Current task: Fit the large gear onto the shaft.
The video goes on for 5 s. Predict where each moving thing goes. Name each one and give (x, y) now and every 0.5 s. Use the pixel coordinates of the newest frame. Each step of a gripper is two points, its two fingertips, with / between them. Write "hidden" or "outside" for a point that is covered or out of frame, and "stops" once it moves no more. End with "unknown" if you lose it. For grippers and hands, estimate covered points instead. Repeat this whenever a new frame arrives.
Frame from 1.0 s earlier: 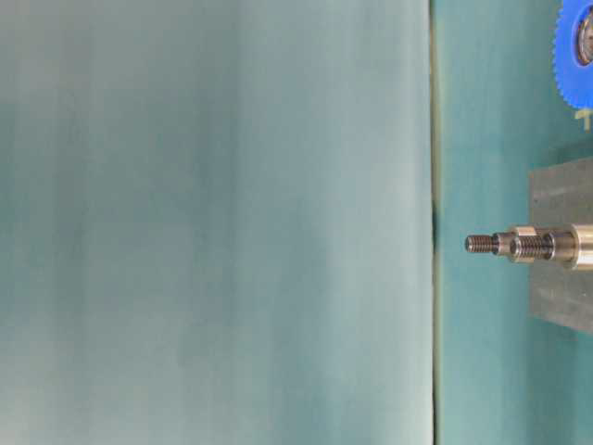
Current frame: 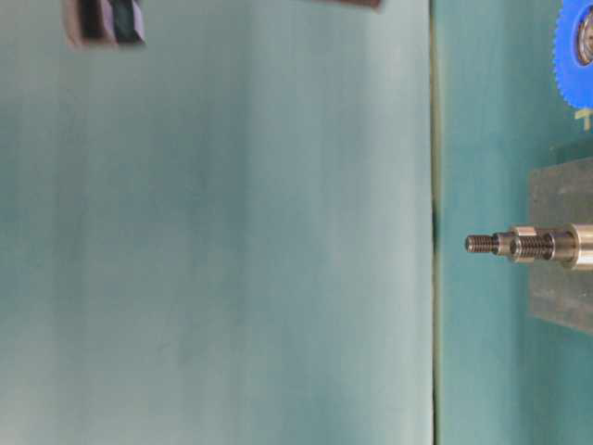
large blue gear: (591, 41) (591, 41) (591, 41) (591, 41) (586, 44) (560, 56) (468, 146) (440, 221) (459, 236) (468, 241) (468, 244)
robot's right gripper: outside (471, 33)/(445, 38) (579, 30)/(533, 36) outside/(556, 41) outside/(568, 42) (587, 43)/(557, 47) (442, 150)/(428, 143) (423, 232)/(411, 219) (444, 241)/(430, 230) (452, 249)/(437, 237) (452, 252)/(437, 239)

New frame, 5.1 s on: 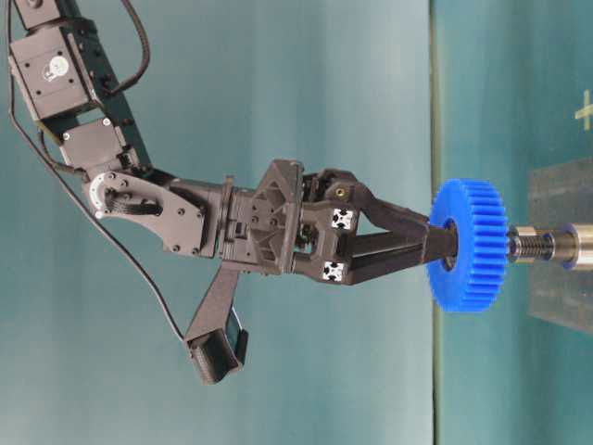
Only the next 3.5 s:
large blue gear: (468, 245) (472, 245) (472, 240) (494, 244) stops
robot's right gripper: (452, 251)/(437, 238) (456, 251)/(441, 238) (457, 244)/(442, 231) (466, 247)/(440, 227) (473, 290)/(449, 265) (471, 291)/(448, 266) (384, 211)/(374, 199) (375, 120)/(366, 124)

